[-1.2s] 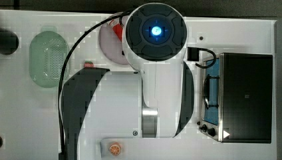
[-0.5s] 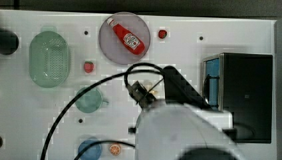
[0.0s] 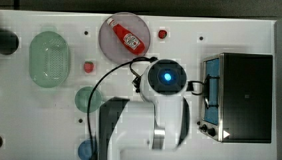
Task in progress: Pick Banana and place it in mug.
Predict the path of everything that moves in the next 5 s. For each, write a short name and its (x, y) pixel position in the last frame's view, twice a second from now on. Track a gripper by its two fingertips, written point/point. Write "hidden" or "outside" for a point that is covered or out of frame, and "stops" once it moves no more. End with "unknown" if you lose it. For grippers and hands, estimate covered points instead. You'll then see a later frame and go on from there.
peeled yellow toy banana: hidden (146, 89) hidden hidden (145, 86) (145, 86) hidden hidden (107, 95) (94, 97) hidden
gripper: (161, 104)/(142, 88) (158, 109)/(140, 99) (155, 96)/(138, 89) (152, 103)/(136, 96) (148, 97)/(137, 93) (148, 94)/(139, 91) (150, 100)/(141, 96) (156, 84)/(145, 79) (121, 92)/(110, 85) (85, 104)/(76, 98) (90, 112)/(82, 104)

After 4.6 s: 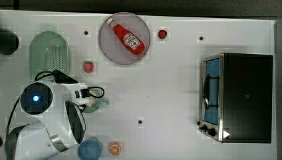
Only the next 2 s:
gripper: (79, 101)/(70, 96) (95, 114)/(86, 106) (94, 101)/(79, 87) (99, 103)/(82, 86) (155, 94)/(130, 67)

